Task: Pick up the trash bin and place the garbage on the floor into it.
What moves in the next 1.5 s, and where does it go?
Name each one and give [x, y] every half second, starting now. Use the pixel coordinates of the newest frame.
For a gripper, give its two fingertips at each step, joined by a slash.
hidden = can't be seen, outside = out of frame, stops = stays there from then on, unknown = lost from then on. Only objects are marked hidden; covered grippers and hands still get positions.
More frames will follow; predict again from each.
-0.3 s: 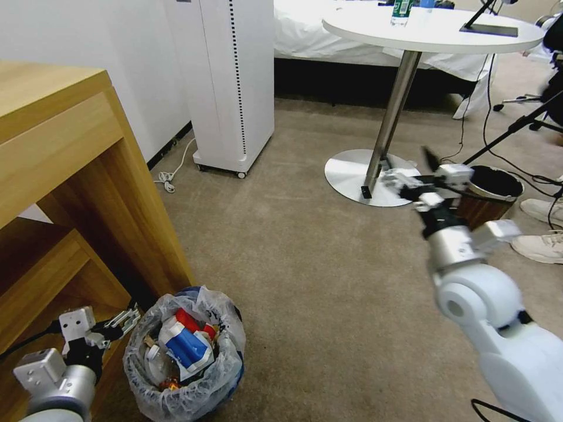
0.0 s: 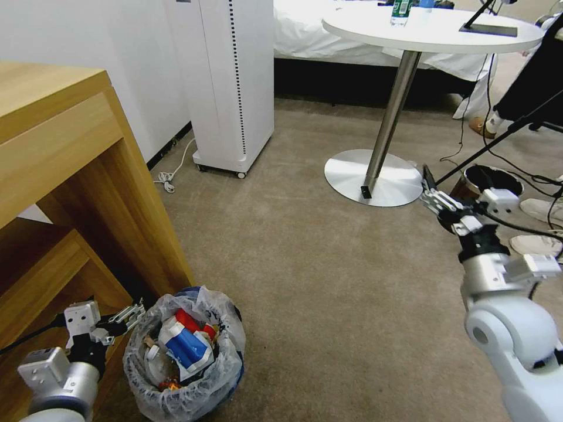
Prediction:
robot's left gripper: [92, 302]/[141, 292] [97, 292]/[146, 287] [93, 296]/[141, 290] [100, 294]/[145, 289]
robot's right gripper: [474, 162]/[423, 162] [504, 204]/[450, 196] [488, 225]/[439, 215] [477, 232]/[430, 221]

